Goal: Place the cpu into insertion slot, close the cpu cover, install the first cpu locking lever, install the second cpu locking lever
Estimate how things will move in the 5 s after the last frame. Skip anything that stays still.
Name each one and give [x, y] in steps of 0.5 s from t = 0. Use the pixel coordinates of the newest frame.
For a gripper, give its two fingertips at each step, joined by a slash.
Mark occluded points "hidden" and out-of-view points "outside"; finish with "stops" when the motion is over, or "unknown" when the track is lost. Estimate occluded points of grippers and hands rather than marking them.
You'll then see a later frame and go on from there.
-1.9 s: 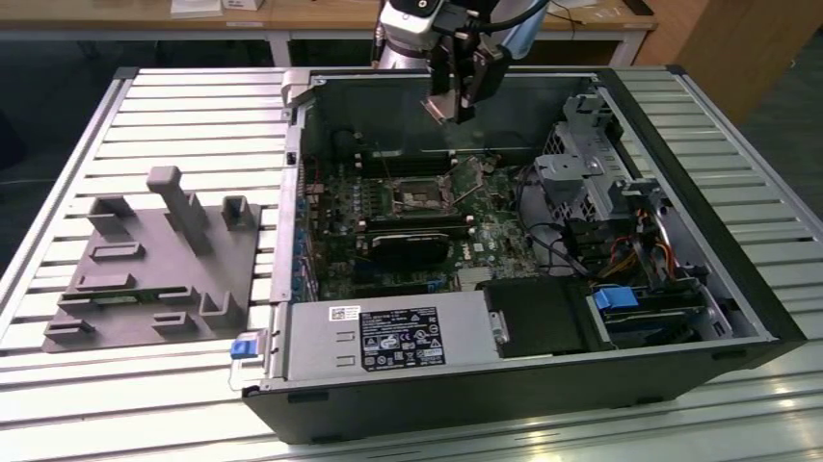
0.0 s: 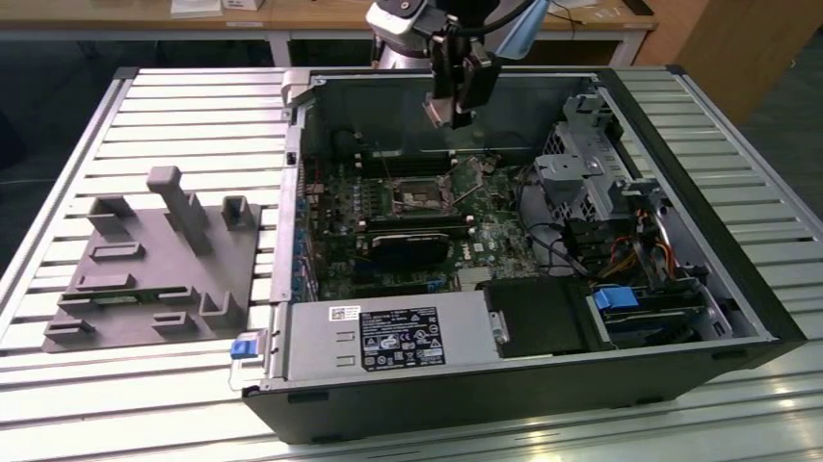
silver square CPU: [447, 109] [447, 113] [446, 116] [444, 121] [441, 126] [438, 132] [438, 135] stops
gripper: [456, 140]/[442, 115] [455, 143]/[443, 118] [453, 147]/[444, 121] [448, 149]/[440, 124] [445, 154]/[437, 129] [444, 159]/[436, 134] stops

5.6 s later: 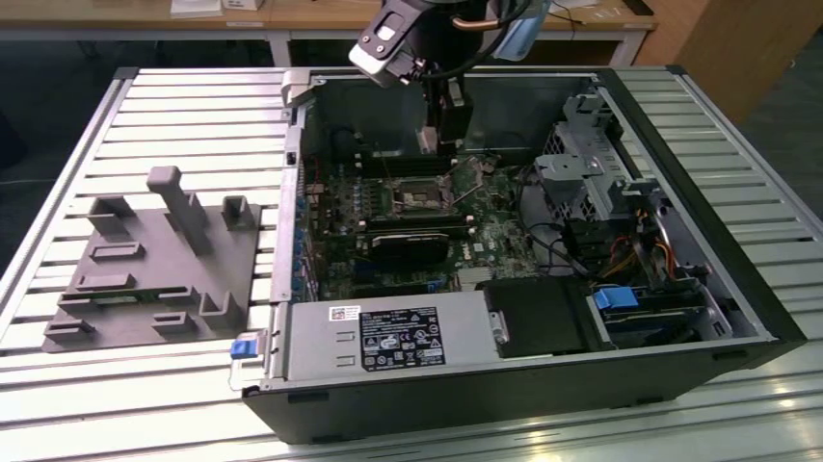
silver square CPU: [438, 141] [438, 141] [438, 142] [438, 144] [437, 148] [437, 148] [437, 149] [437, 151] [436, 153] [435, 157] [435, 160]
gripper: [443, 166]/[435, 141] [443, 166]/[435, 142] [443, 167]/[435, 142] [442, 172]/[434, 147] [442, 172]/[434, 147] [442, 173]/[434, 148] [442, 173]/[434, 149] [442, 174]/[434, 150] [441, 178]/[434, 153] [440, 182]/[433, 157] [440, 184]/[433, 160]

